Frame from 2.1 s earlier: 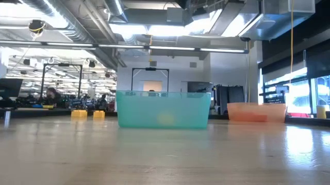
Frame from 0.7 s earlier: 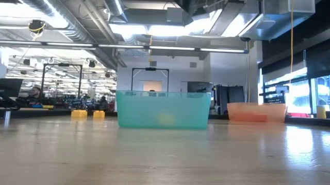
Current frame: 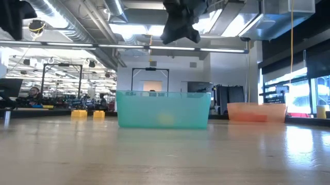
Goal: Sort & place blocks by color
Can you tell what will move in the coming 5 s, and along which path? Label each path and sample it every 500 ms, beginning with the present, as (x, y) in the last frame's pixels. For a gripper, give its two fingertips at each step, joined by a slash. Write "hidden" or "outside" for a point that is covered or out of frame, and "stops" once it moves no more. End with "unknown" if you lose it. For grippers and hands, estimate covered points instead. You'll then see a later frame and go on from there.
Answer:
robot's left gripper: (15, 37)/(3, 28) (59, 50)/(57, 50) (69, 56)/(71, 58) (72, 59)/(75, 59) stops
robot's right gripper: (162, 39)/(164, 43) (171, 63)/(176, 67) (174, 70)/(179, 73) (173, 71)/(177, 75) (172, 70)/(176, 74) (171, 70)/(176, 74) (170, 70)/(175, 74) (168, 68)/(174, 72) (168, 69)/(178, 74) (168, 86)/(181, 93) (169, 108)/(181, 112)

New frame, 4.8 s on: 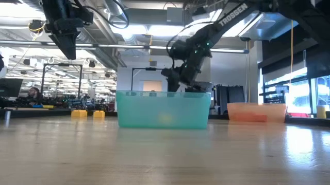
robot's left gripper: (72, 59)/(75, 59) (72, 59)/(75, 59) (72, 59)/(75, 59) (89, 55)/(90, 55) (93, 53)/(94, 53) stops
robot's right gripper: (168, 99)/(180, 104) (169, 114)/(181, 117) (168, 114)/(179, 116) (169, 114)/(180, 117) (169, 115)/(181, 117) (169, 113)/(174, 114) (169, 112)/(174, 114) (170, 112)/(178, 116) (175, 111)/(183, 114) (170, 88)/(178, 91) (162, 82)/(171, 87)

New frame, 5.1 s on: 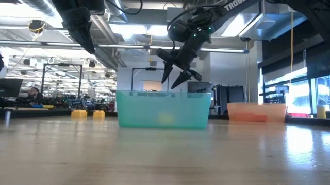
robot's right gripper: (162, 82)/(171, 87) (160, 85)/(176, 94) (161, 102)/(179, 110) (161, 112)/(178, 119) (160, 111)/(177, 118) (162, 111)/(171, 116) (162, 111)/(170, 115) (162, 110)/(170, 115) (163, 112)/(172, 116) (176, 115)/(186, 118) (200, 120)/(210, 119)

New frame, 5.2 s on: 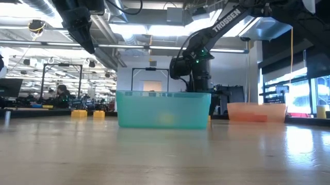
long yellow block: (202, 119) (200, 119) hidden hidden (188, 86) (188, 84) (189, 82) (182, 97) (180, 114) stops
robot's left gripper: (94, 53)/(95, 53) (94, 53)/(95, 53) (94, 53)/(95, 53) (95, 53)/(95, 52) (95, 53)/(95, 52) (95, 52)/(96, 52) (95, 52)/(96, 52) (95, 52)/(96, 52) (95, 52)/(96, 52) (95, 53)/(97, 54) (100, 54)/(105, 54)
robot's right gripper: (199, 120)/(209, 119) (198, 120)/(207, 119) (196, 120)/(206, 119) (197, 120)/(205, 119) (195, 107)/(201, 106) (178, 58)/(182, 62) (197, 75)/(199, 81) (186, 102)/(189, 105) (183, 103)/(187, 107) (168, 76)/(173, 82) (158, 46)/(164, 49)

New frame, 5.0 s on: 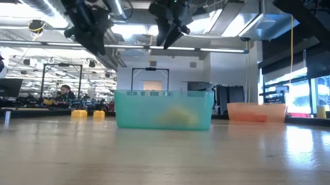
small yellow block: (99, 114) (99, 114) (99, 114) (99, 114) (102, 114) (115, 114) hidden hidden hidden hidden hidden
robot's left gripper: (100, 54)/(105, 54) (98, 78)/(105, 76) (97, 98)/(105, 98) (101, 107)/(108, 106) (101, 112)/(109, 111) (107, 111)/(115, 109) (122, 93)/(128, 92) (119, 104)/(126, 103) (117, 106)/(124, 106) stops
robot's right gripper: (158, 46)/(164, 49) (167, 51)/(172, 53) stops

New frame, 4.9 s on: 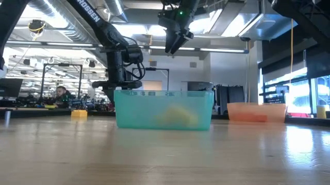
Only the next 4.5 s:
robot's left gripper: (116, 106)/(123, 106) (116, 112)/(123, 112) (115, 114)/(122, 115) (124, 95)/(129, 94) (126, 85)/(131, 83) (146, 91)/(150, 89) (149, 104)/(153, 102) (148, 107)/(153, 105) (144, 115)/(149, 112) (142, 116)/(148, 114)
robot's right gripper: (167, 52)/(172, 54) (166, 52)/(171, 53) (166, 52)/(171, 53) (169, 63)/(171, 63) (170, 85)/(167, 84) (174, 59)/(172, 64) (176, 47)/(174, 53) stops

